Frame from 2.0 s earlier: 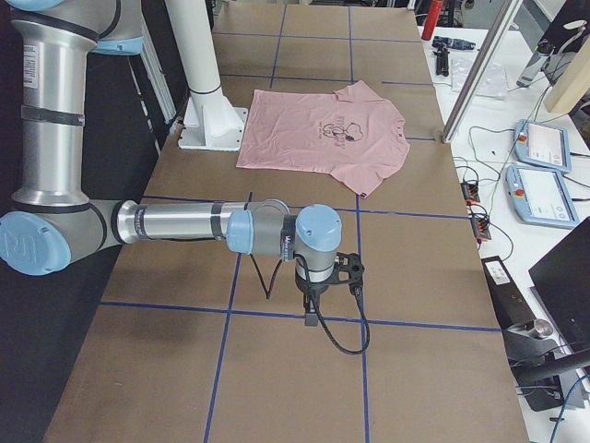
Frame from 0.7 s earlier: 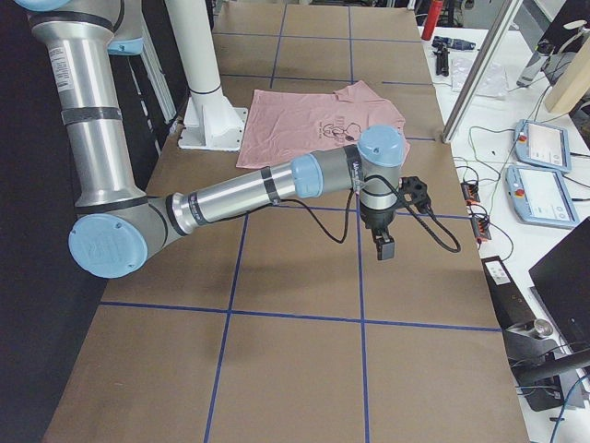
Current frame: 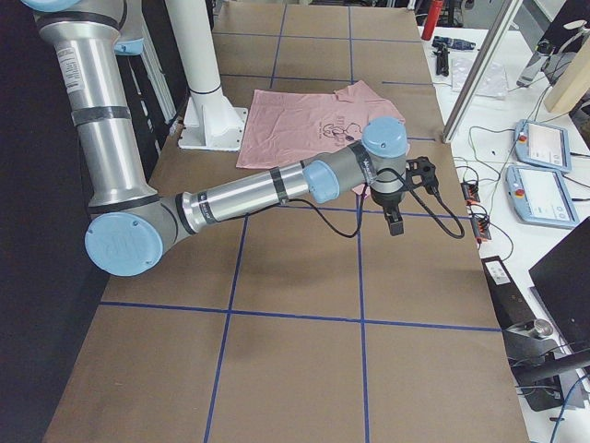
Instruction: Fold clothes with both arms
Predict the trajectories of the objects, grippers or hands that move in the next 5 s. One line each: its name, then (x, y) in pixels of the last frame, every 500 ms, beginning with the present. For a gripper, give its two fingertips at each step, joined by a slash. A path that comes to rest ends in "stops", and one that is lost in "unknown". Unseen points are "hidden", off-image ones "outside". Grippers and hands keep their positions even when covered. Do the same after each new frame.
robot's left gripper: outside (379, 9)/(369, 17) (376, 19)/(367, 26) stops
robot's right gripper: (385, 203)/(394, 231) (389, 175)/(391, 199) (383, 169)/(382, 188) (370, 172)/(369, 187) (366, 180)/(366, 193) (368, 189)/(367, 200) (369, 188)/(368, 198) (368, 189)/(367, 199) (367, 189)/(366, 199) (366, 191)/(366, 195) (368, 184)/(368, 185)

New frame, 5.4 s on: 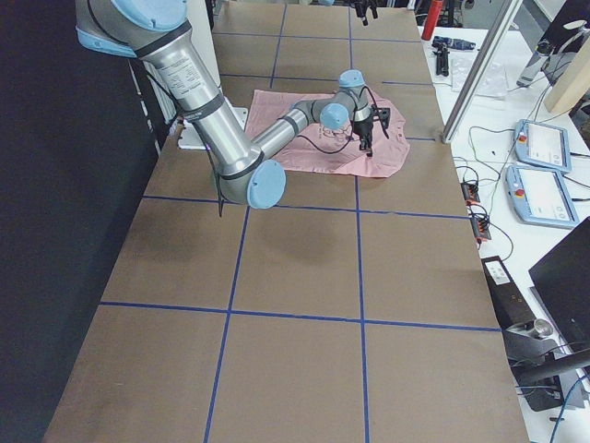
robot's left gripper: (375, 21)/(366, 27) (375, 21)/(366, 28) (375, 21)/(366, 28) (373, 34)/(368, 42) (370, 57)/(368, 64) (371, 73)/(371, 79) (366, 77)/(366, 83) (363, 80)/(362, 86) stops
robot's right gripper: (370, 156)/(370, 156) (365, 145)/(365, 146) (372, 139)/(369, 148) (386, 136)/(386, 151) (389, 155)/(394, 173) stops

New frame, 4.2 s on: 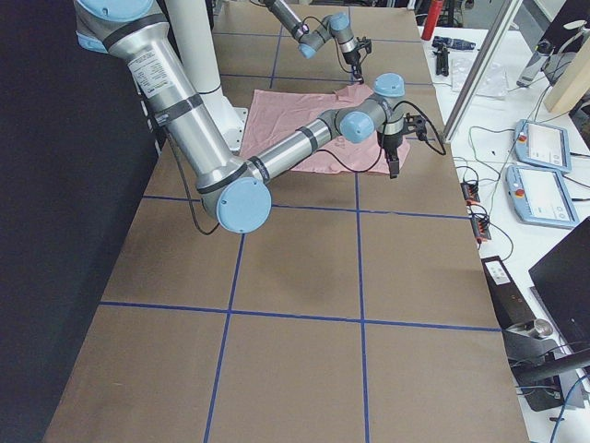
robot's left gripper: (362, 85)/(362, 85) (363, 84)/(363, 84) (365, 83)/(365, 83) (362, 96)/(362, 96) (364, 103)/(364, 103) (360, 91)/(359, 99) (338, 78)/(334, 88) (311, 79)/(307, 87) (289, 86)/(287, 93) (272, 89)/(270, 96) (264, 88)/(262, 95)
robot's right gripper: (388, 159)/(393, 178) (388, 159)/(393, 177) (388, 159)/(393, 177) (387, 159)/(392, 177) (387, 158)/(392, 176) (380, 150)/(383, 168) (329, 140)/(327, 159) (286, 135)/(280, 153) (270, 138)/(264, 154) stops

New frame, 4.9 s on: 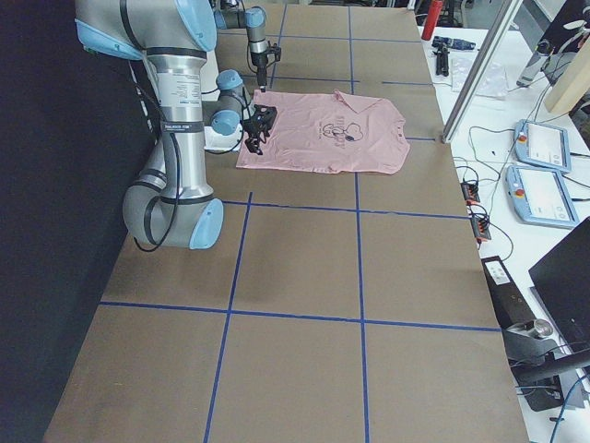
robot's right gripper: (268, 138)/(262, 155) (268, 138)/(262, 155) (268, 138)/(262, 155) (268, 138)/(262, 155) (268, 138)/(262, 154) (268, 138)/(262, 155) (264, 145)/(257, 161) (250, 152)/(243, 165) (243, 157)/(237, 168) stops

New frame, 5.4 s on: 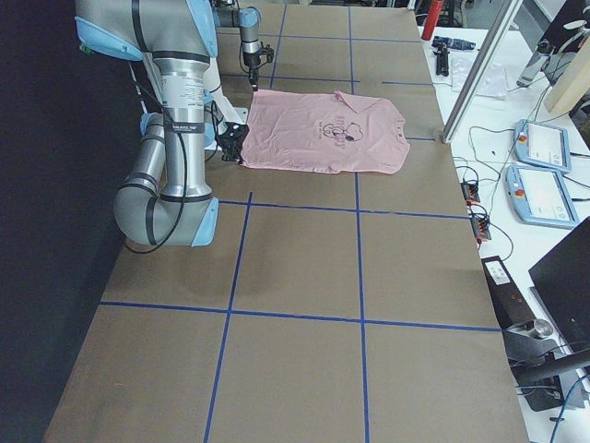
pink t-shirt: (324, 133) (319, 128) (315, 124) (316, 123) (328, 129) (332, 129) (334, 129) stops
robot's left gripper: (256, 93)/(256, 93) (254, 87)/(254, 87) (245, 56)/(245, 56) (259, 51)/(258, 51) (301, 60)/(301, 60) (330, 62)/(330, 63) (346, 75)/(346, 75) (351, 85)/(351, 86) (352, 85)/(351, 87) (340, 74)/(336, 83) (312, 78)/(309, 87)
robot's right gripper: (243, 162)/(241, 165) (247, 158)/(247, 158) (244, 126)/(244, 127) (255, 109)/(255, 109) (307, 120)/(307, 120) (348, 131)/(348, 132) (366, 145)/(366, 146) (370, 159)/(370, 159) (372, 156)/(371, 161) (376, 146)/(376, 160) (374, 144)/(375, 160)

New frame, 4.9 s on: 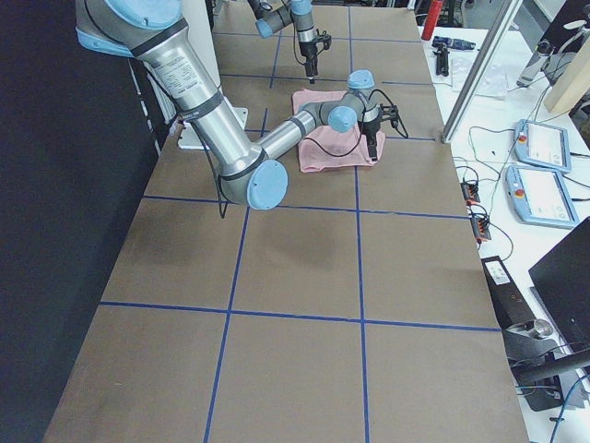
pink t-shirt: (337, 129) (337, 129) (337, 129) (337, 129) (337, 129) (338, 127) (340, 123) (350, 118) (362, 112) (371, 108) (371, 108)
robot's left gripper: (316, 77)/(312, 85) (307, 86)/(305, 94) (304, 91)/(302, 97) (299, 93)/(298, 99) (298, 95)/(297, 98) (299, 95)/(299, 95) (326, 82)/(326, 82) (374, 79)/(374, 80) (400, 75)/(400, 75) (403, 62)/(399, 69) (400, 55)/(394, 67)
robot's right gripper: (374, 144)/(375, 160) (374, 144)/(374, 160) (374, 144)/(374, 160) (374, 144)/(375, 161) (374, 144)/(375, 160) (374, 144)/(375, 160) (376, 144)/(377, 161) (377, 145)/(378, 161) (379, 145)/(380, 161) (377, 136)/(374, 153) (355, 121)/(347, 134)

